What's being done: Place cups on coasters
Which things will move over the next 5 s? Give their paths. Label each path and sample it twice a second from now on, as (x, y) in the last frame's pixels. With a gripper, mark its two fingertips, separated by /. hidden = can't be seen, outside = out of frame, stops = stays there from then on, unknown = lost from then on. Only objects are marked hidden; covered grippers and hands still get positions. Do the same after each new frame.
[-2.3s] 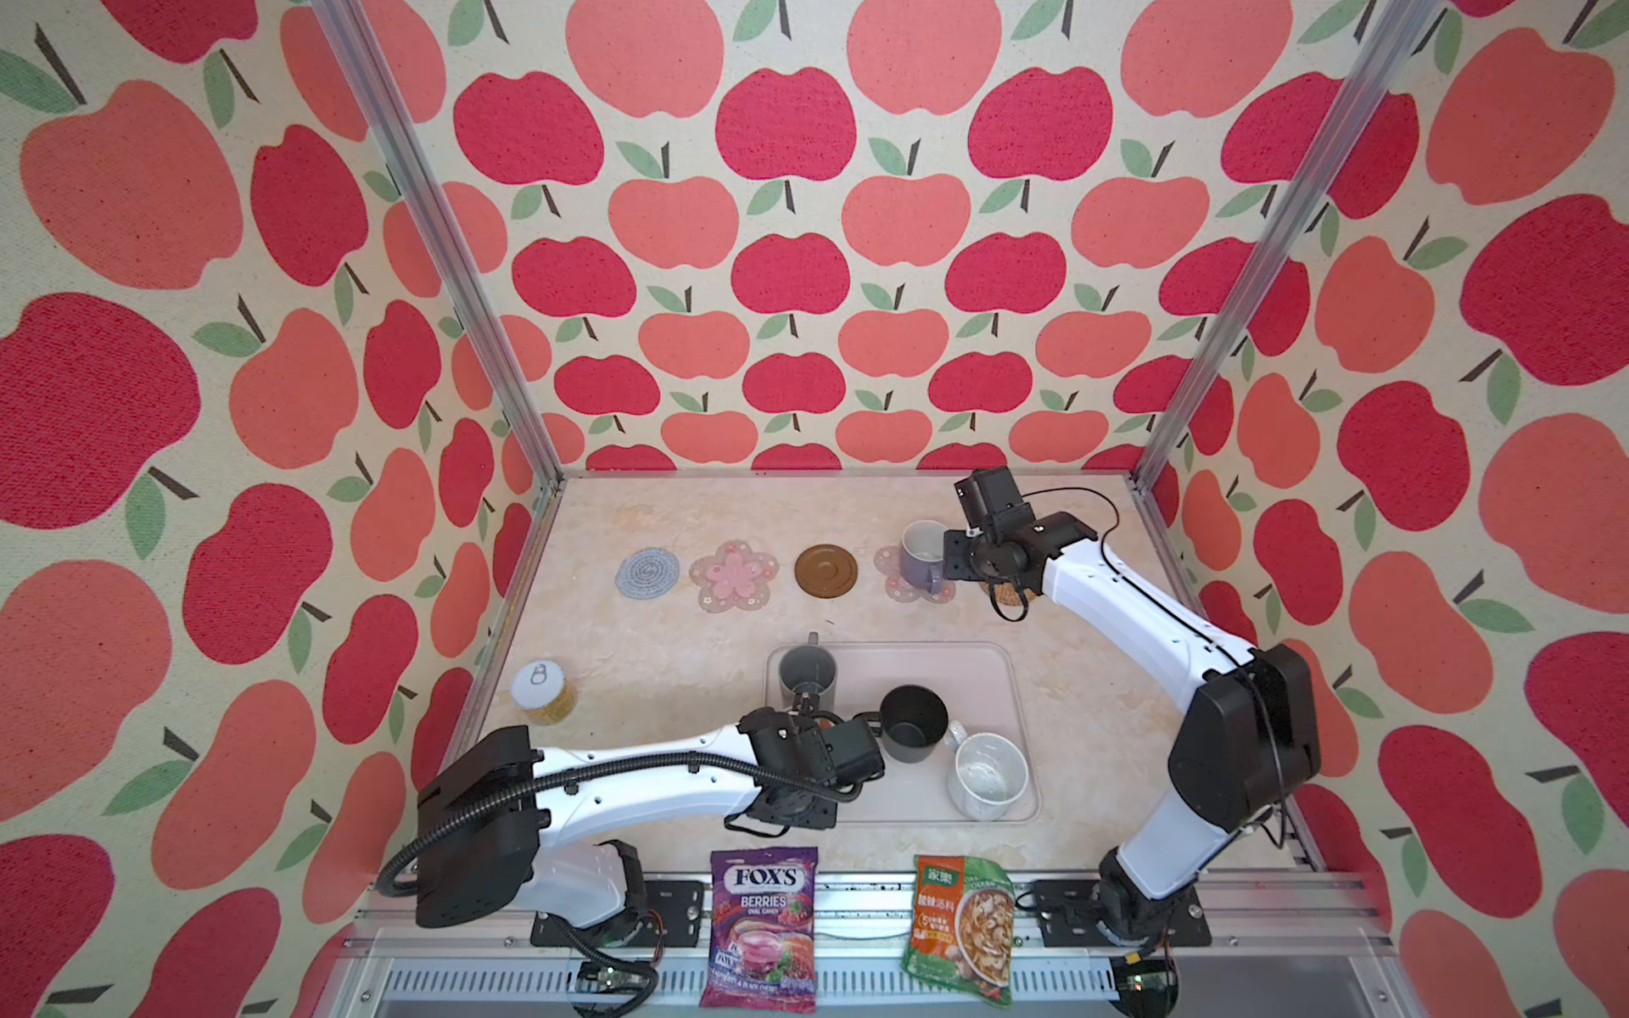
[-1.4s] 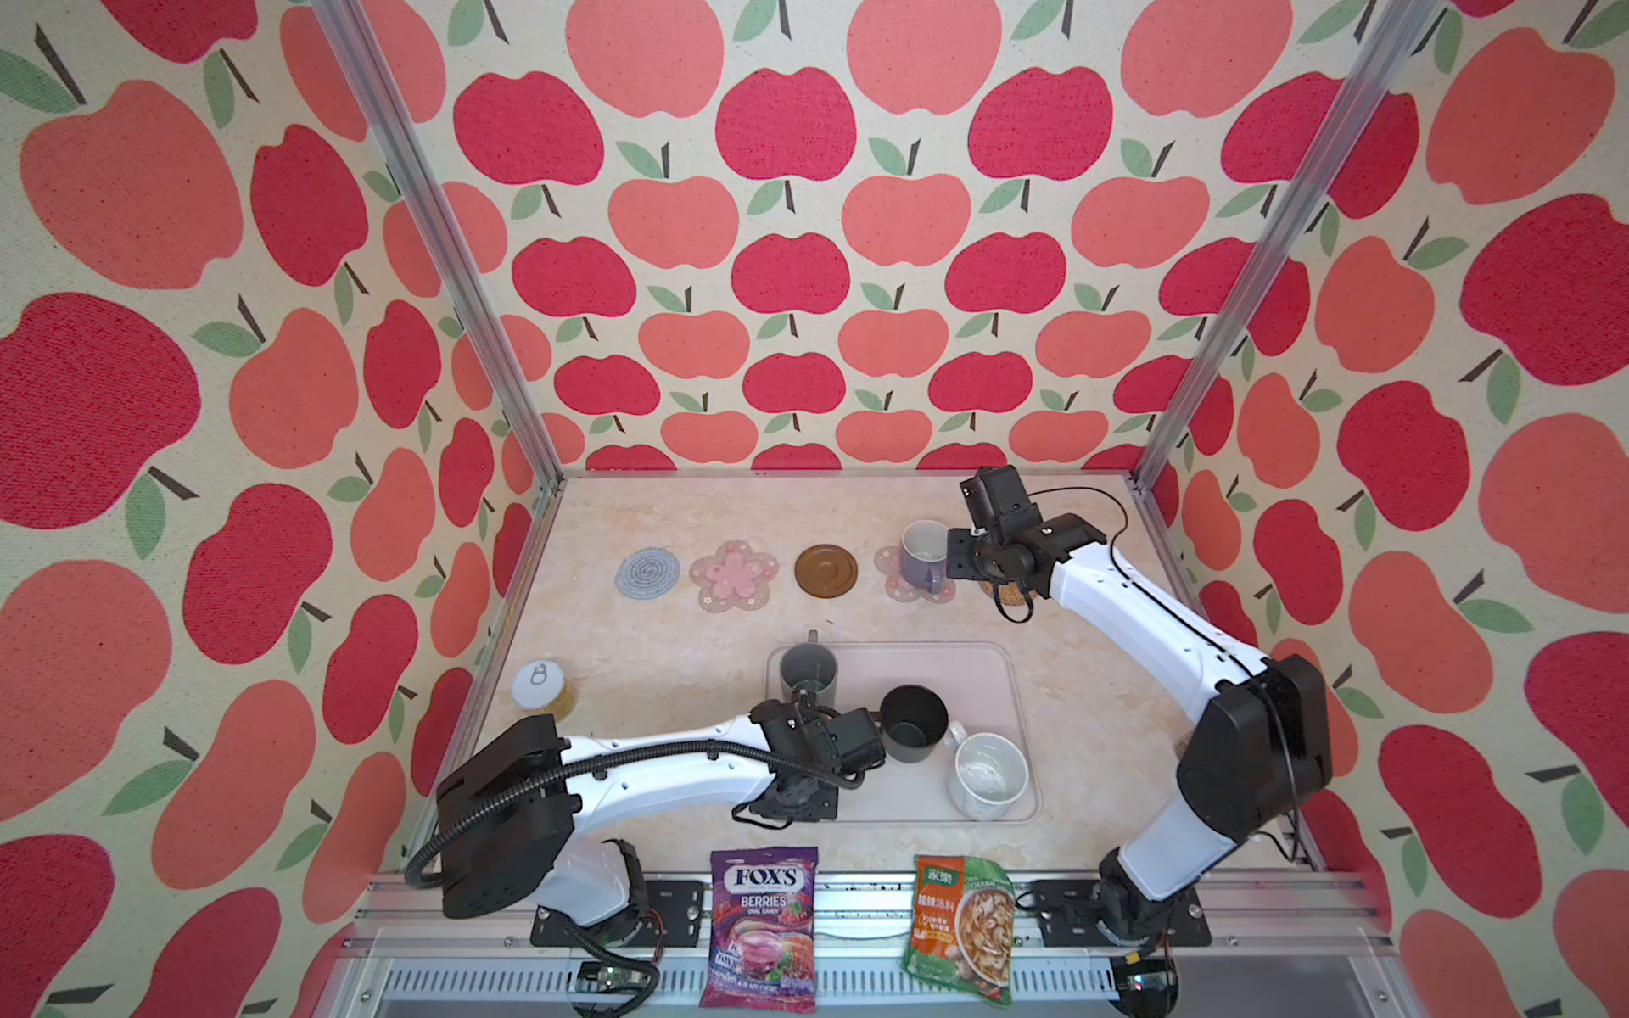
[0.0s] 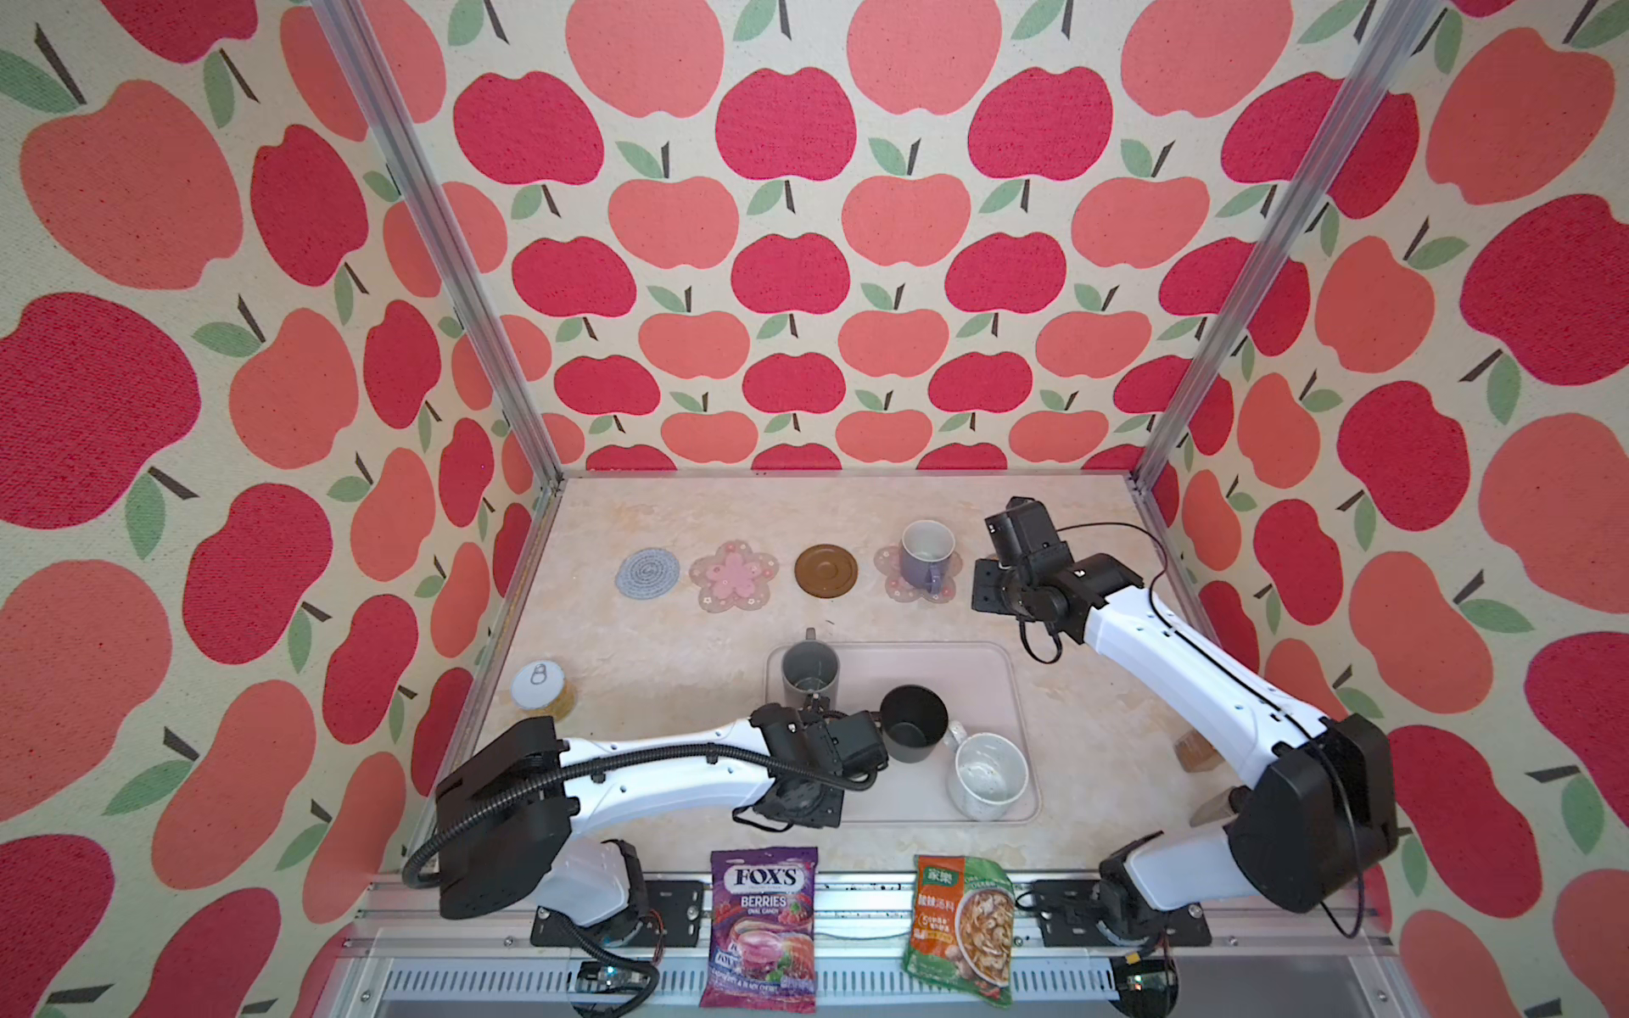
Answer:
robot's left gripper: (801, 805)/(813, 807) (805, 799)/(834, 802) (807, 800)/(820, 802) (800, 785)/(825, 786) (805, 791)/(825, 792) (810, 788)/(823, 788) (804, 787)/(816, 787) (784, 773)/(797, 775) (725, 752)/(738, 752) (676, 691)/(689, 688) (649, 630)/(661, 626)

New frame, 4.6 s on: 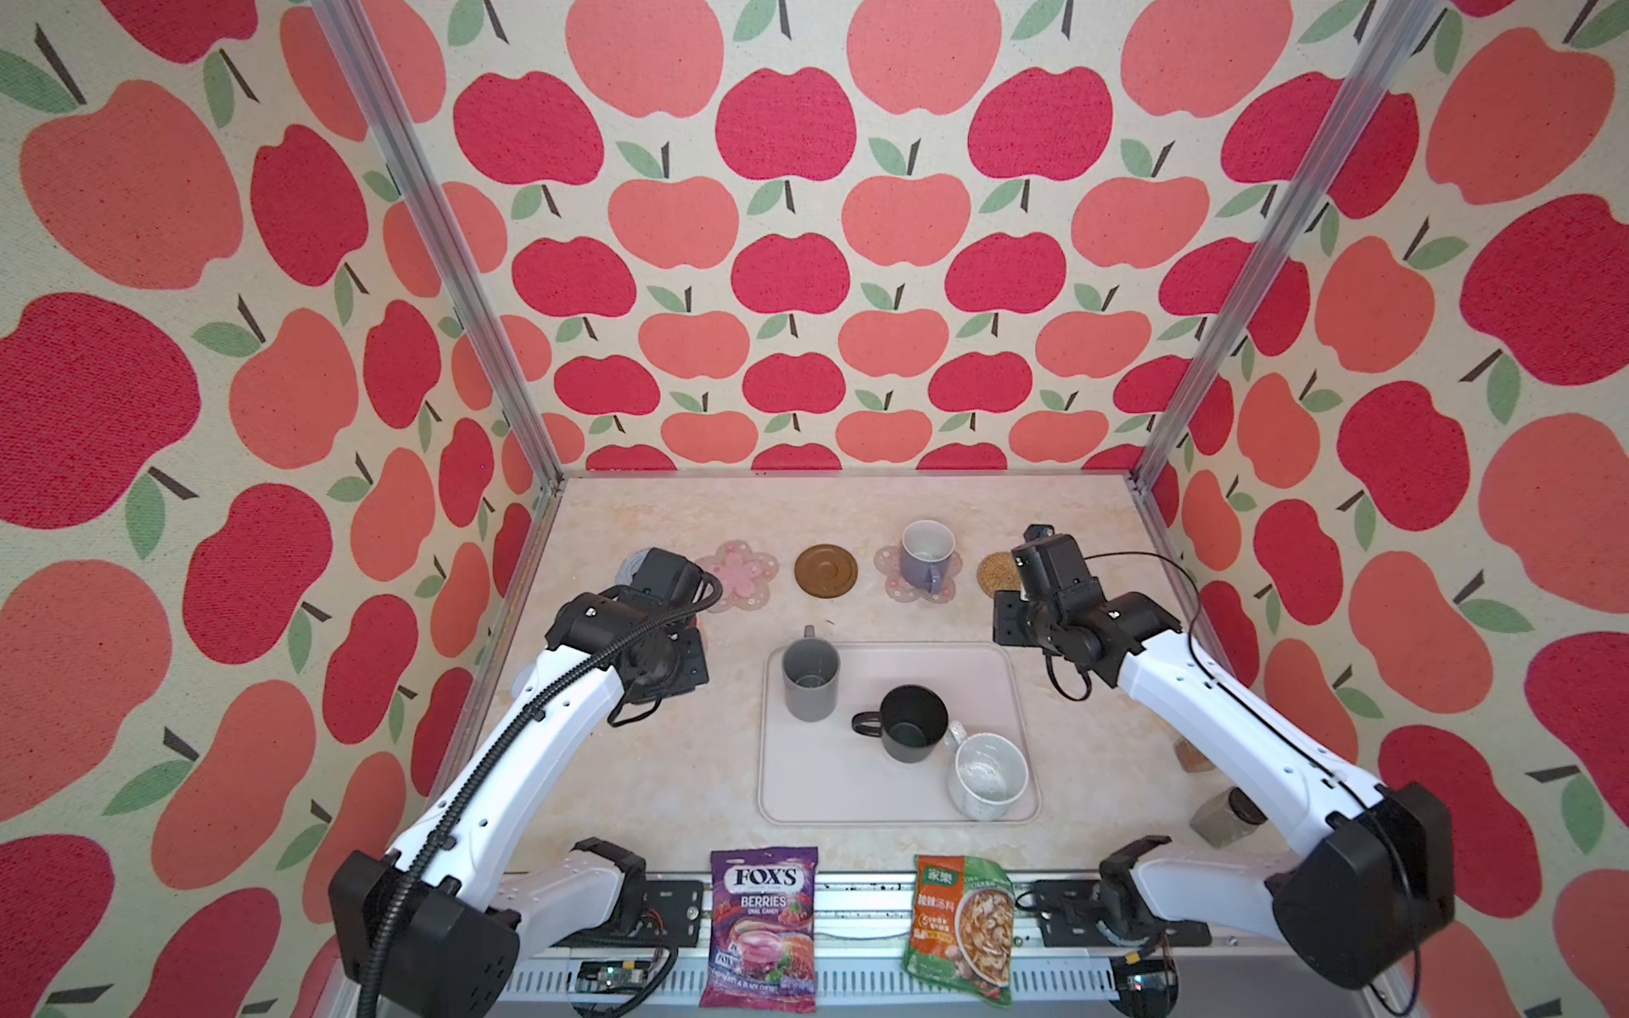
orange mug: hidden (648, 582) (645, 566) (641, 549) (639, 540) (639, 543) (641, 548) (640, 553) (639, 555) hidden hidden
robot's left gripper: (671, 679)/(683, 676) (643, 618)/(655, 614) (623, 583)/(634, 579) (634, 575)/(643, 573) (639, 576)/(649, 574) (635, 577)/(645, 575) (639, 584)/(649, 583) (638, 587)/(650, 586) (633, 602)/(654, 599) (630, 608)/(654, 606) (650, 609)/(673, 609)
robot's right gripper: (996, 612)/(1032, 614) (997, 597)/(1036, 597) (983, 573)/(1022, 570) (985, 559)/(1024, 558) (979, 562)/(1018, 561) (979, 562)/(1017, 561) (977, 564)/(1016, 563) (976, 564)/(1015, 564) (979, 564)/(1018, 564) (976, 574)/(1014, 576) (974, 605)/(1011, 606)

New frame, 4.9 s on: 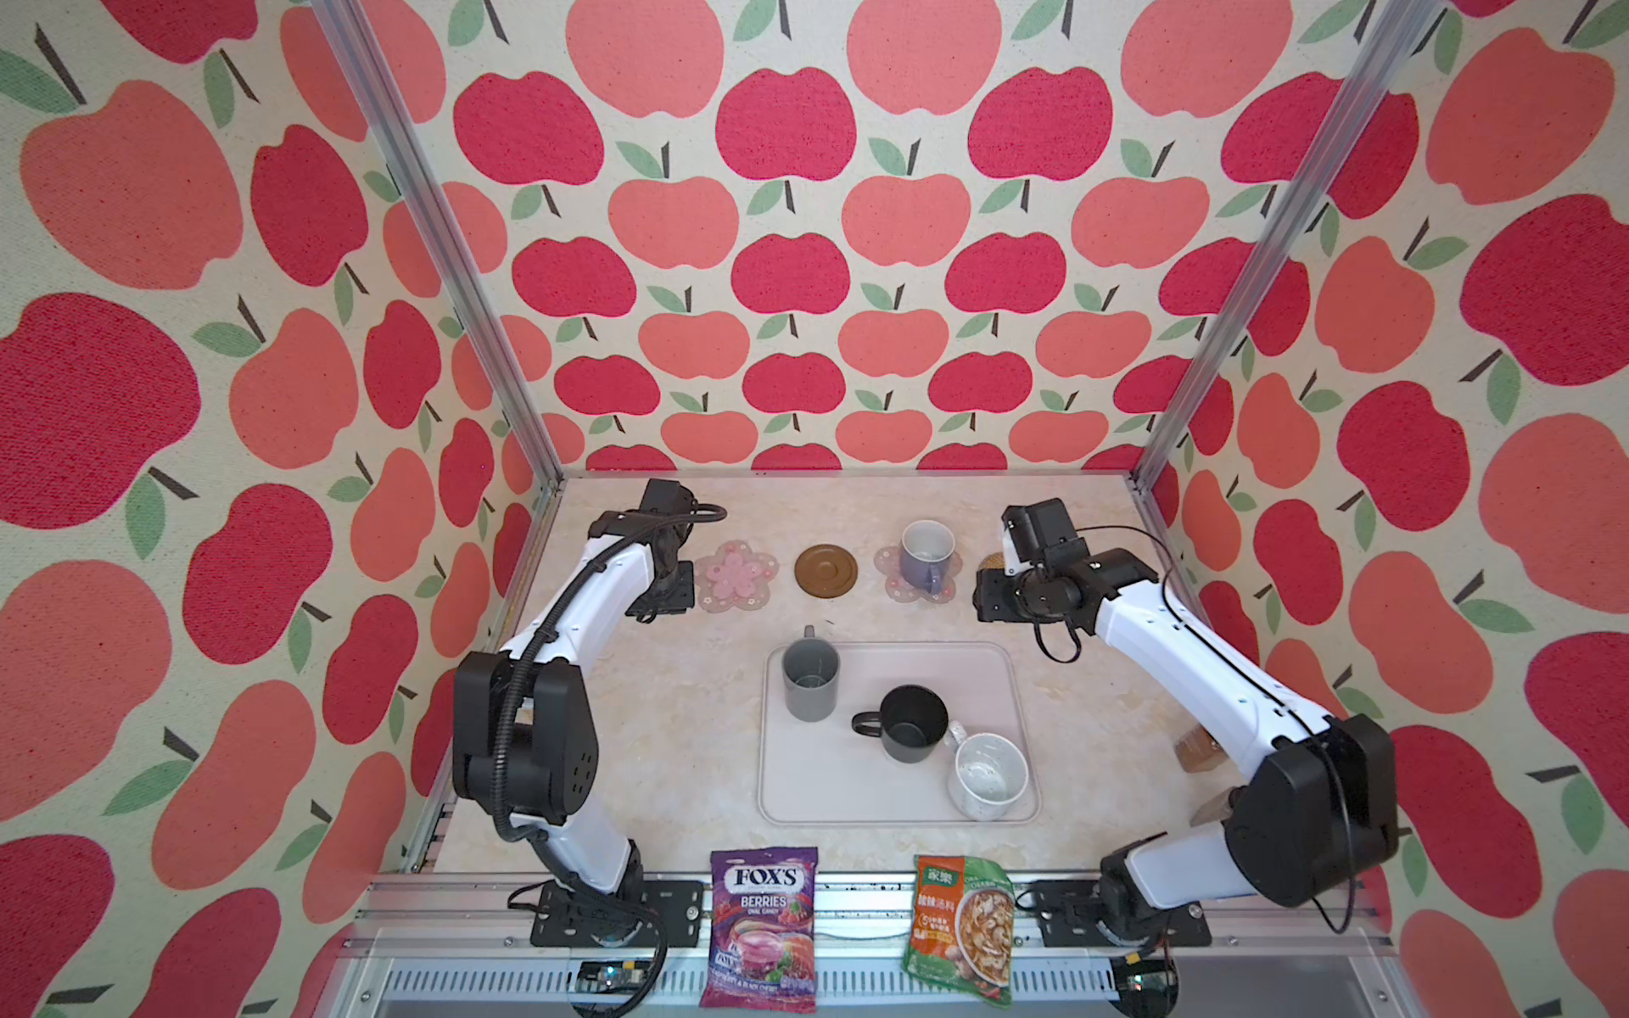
robot's left gripper: (645, 606)/(669, 605) (658, 616)/(682, 616) (655, 646)/(678, 644) (676, 641)/(699, 640) (675, 652)/(698, 650) stops
robot's right gripper: (975, 599)/(1012, 600) (969, 629)/(1006, 628) (966, 650)/(1002, 647) (967, 682)/(1003, 678) (956, 703)/(991, 698) (955, 718)/(989, 710) (952, 734)/(984, 723) (948, 730)/(980, 719) (961, 724)/(991, 713) (995, 721)/(1027, 717) (1007, 727)/(1041, 729)

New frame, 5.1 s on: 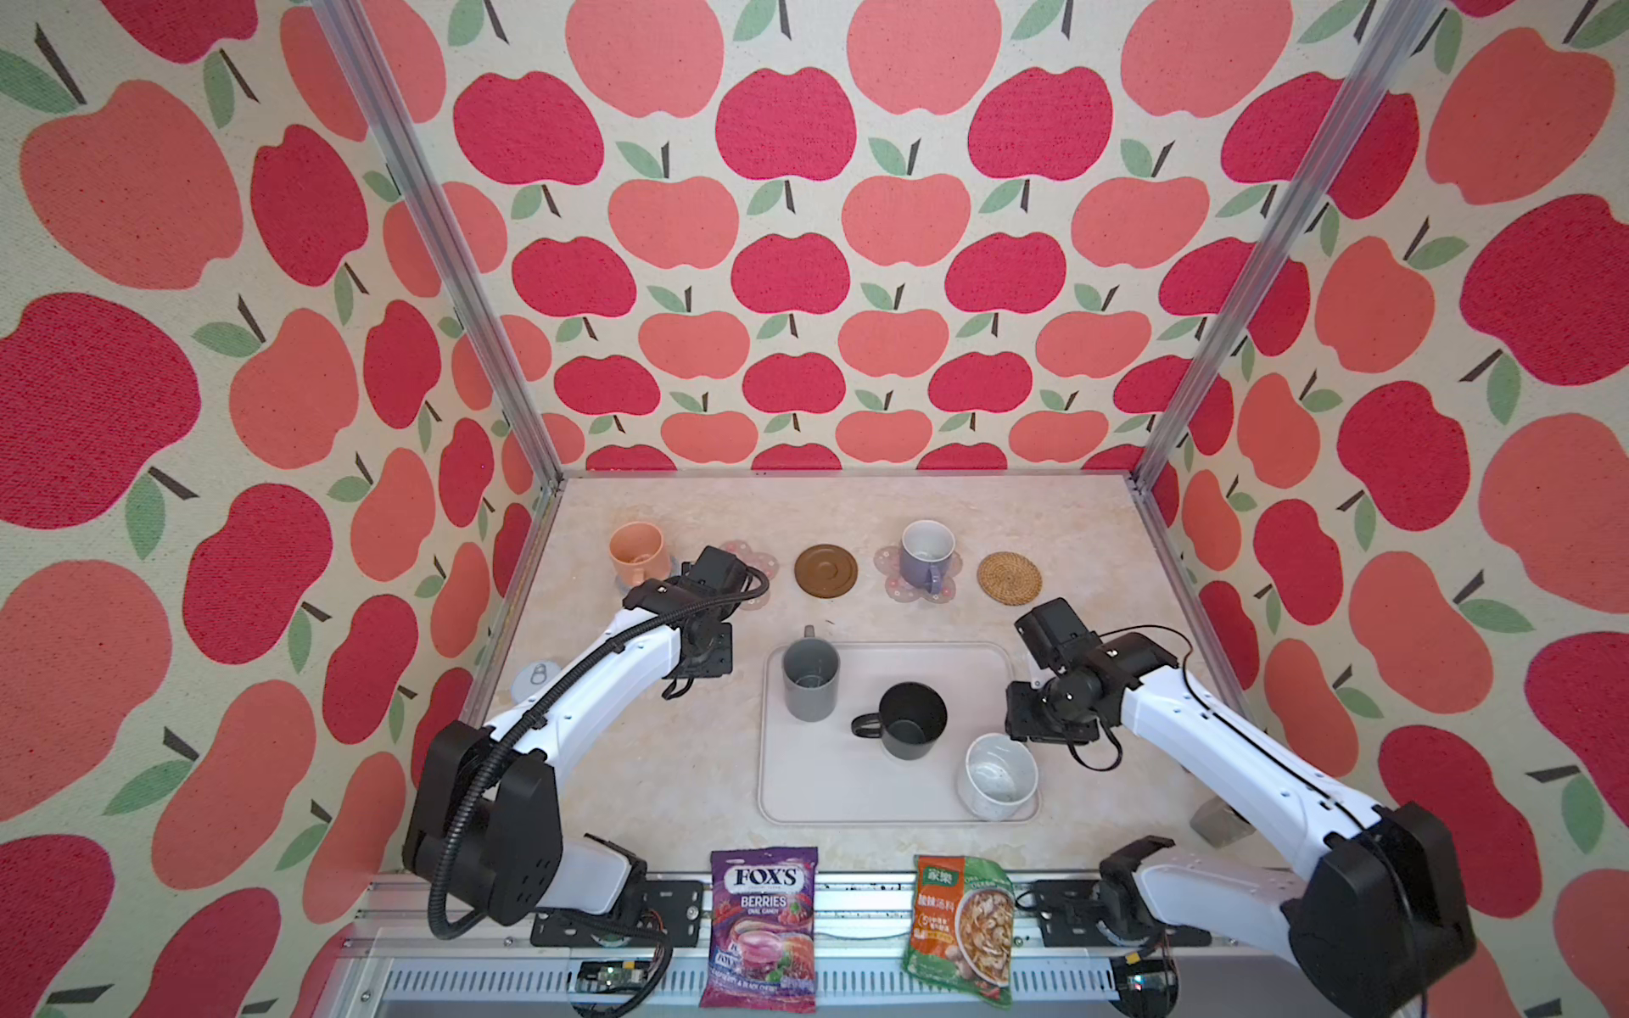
white mug: (1000, 774) (1008, 774) (1006, 763) (995, 736) (985, 713) (982, 715) (982, 727) (981, 739) stops
robot's right gripper: (1007, 729)/(1041, 732) (998, 728)/(1016, 734) (997, 725)/(1010, 730) (993, 688)/(1006, 692) (982, 671)/(995, 675) (994, 676)/(1021, 685) (1015, 691)/(1047, 701) (1024, 731)/(1057, 744) (1020, 735)/(1056, 746) (1019, 747)/(1055, 757) (1009, 763)/(1046, 770)

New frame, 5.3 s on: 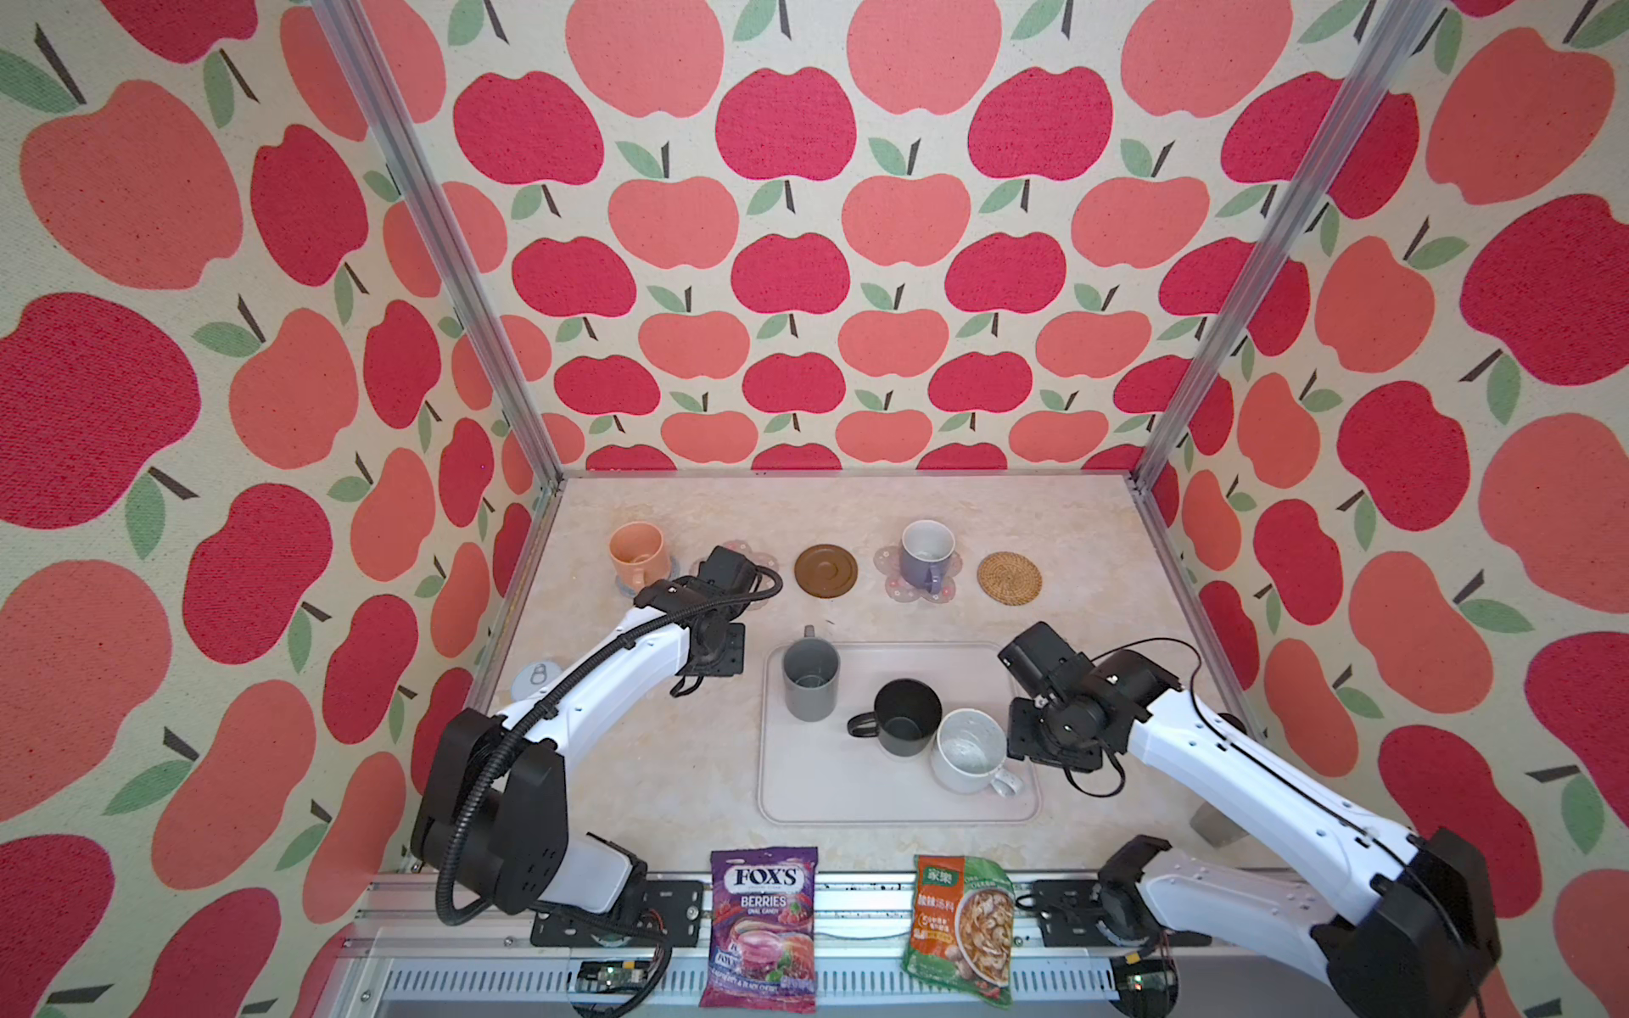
robot's right gripper: (1013, 745)/(1052, 754) (1026, 748)/(1054, 755) (1000, 786)/(1028, 785) (997, 793)/(1031, 788) (984, 793)/(1015, 785) (973, 794)/(1002, 787) (974, 794)/(991, 789) (978, 789)/(990, 786) (997, 772)/(1010, 769) (998, 778)/(1010, 776) (988, 767)/(1014, 763)

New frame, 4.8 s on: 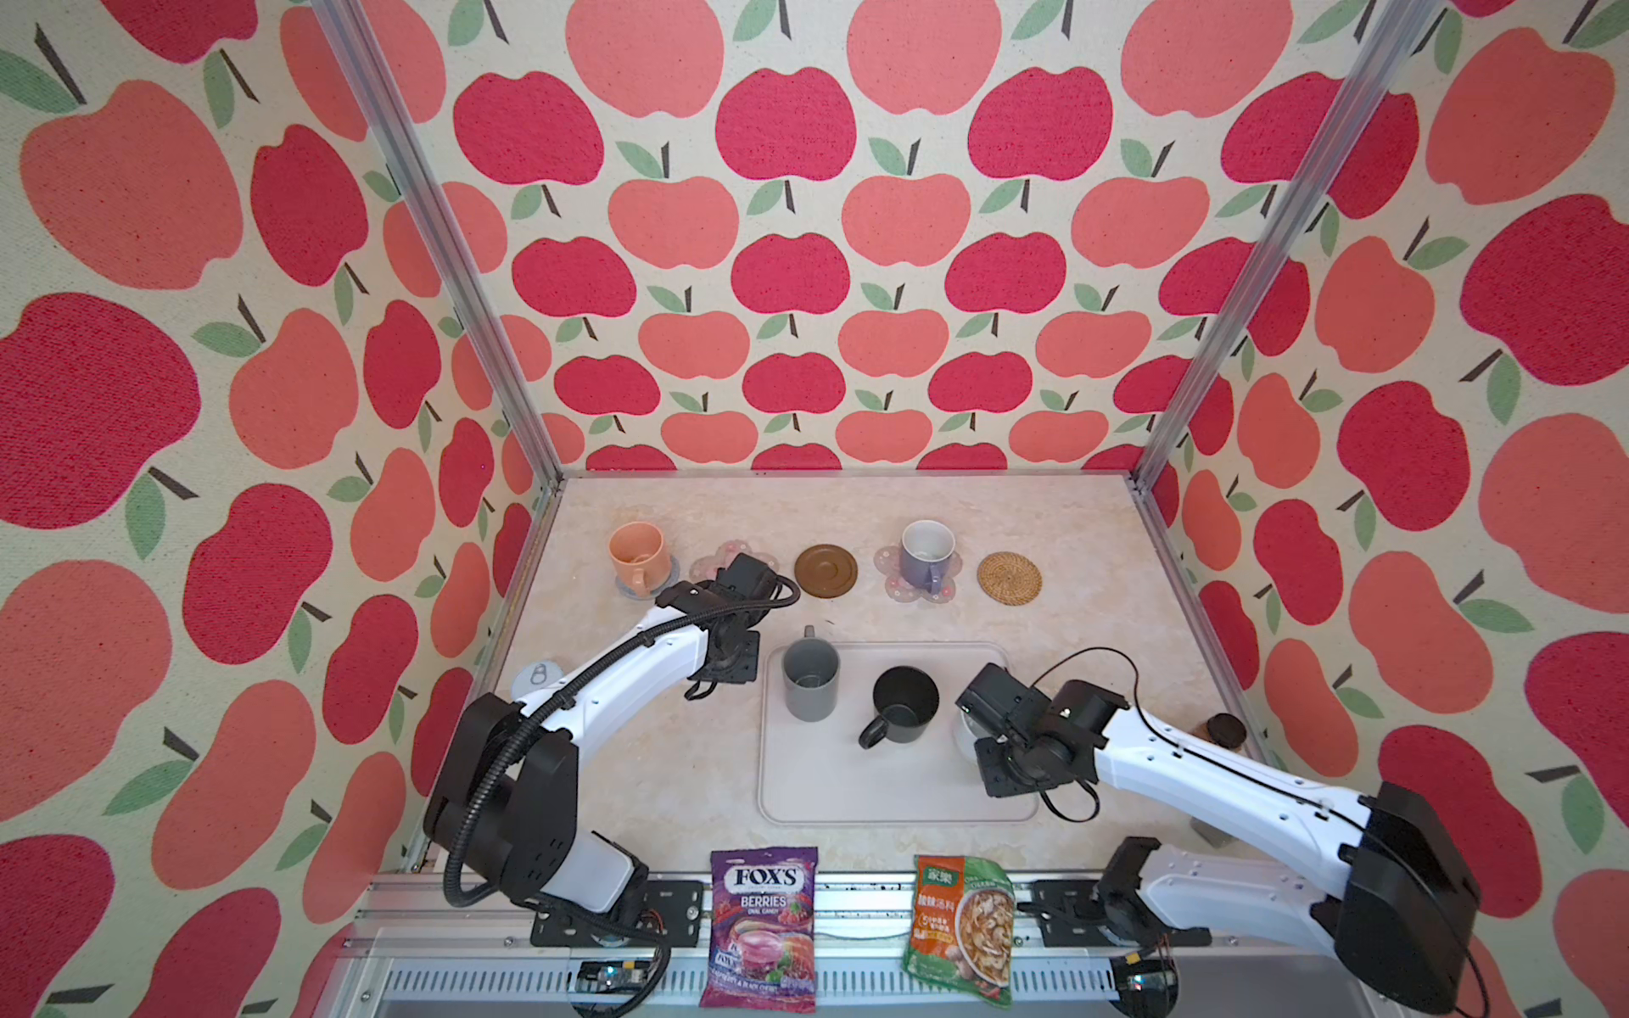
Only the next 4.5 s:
white mug: (990, 730) (995, 723) (1000, 721) (1011, 700) (1020, 640) (1030, 583) (1039, 555) stops
robot's right gripper: (993, 776)/(1014, 773) (993, 765)/(1014, 762) (997, 766)/(1010, 764) (1012, 750)/(1025, 748) (1017, 675)/(1030, 673) (1024, 622)/(1036, 621) (1033, 584)/(1044, 584) stops

